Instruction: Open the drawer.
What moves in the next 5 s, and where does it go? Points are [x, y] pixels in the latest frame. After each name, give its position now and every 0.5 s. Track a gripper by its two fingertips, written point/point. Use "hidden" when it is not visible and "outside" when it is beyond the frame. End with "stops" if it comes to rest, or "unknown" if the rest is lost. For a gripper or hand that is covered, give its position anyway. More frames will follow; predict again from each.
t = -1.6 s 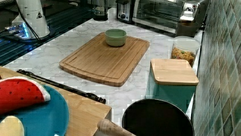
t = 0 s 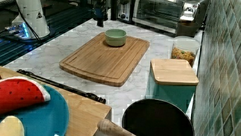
robot gripper: [100, 27]/[113, 20] [78, 46]/[96, 38] [62, 62]/[83, 52] [55, 70]/[76, 61] [48, 79]/[69, 69] [50, 81]/[73, 72] [51, 84]/[76, 74] [55, 89]/[80, 79] [61, 97]/[85, 87] [61, 96]/[86, 86] [62, 95]/[87, 84]

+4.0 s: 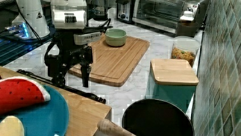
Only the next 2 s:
wooden drawer with black handle: [38, 113] [39, 111] [40, 110] [52, 98] [70, 78]
robot gripper: [61, 97]/[85, 87] [61, 96]/[86, 86] [62, 95]/[87, 84] [75, 84]/[98, 75] [96, 68]/[117, 60]

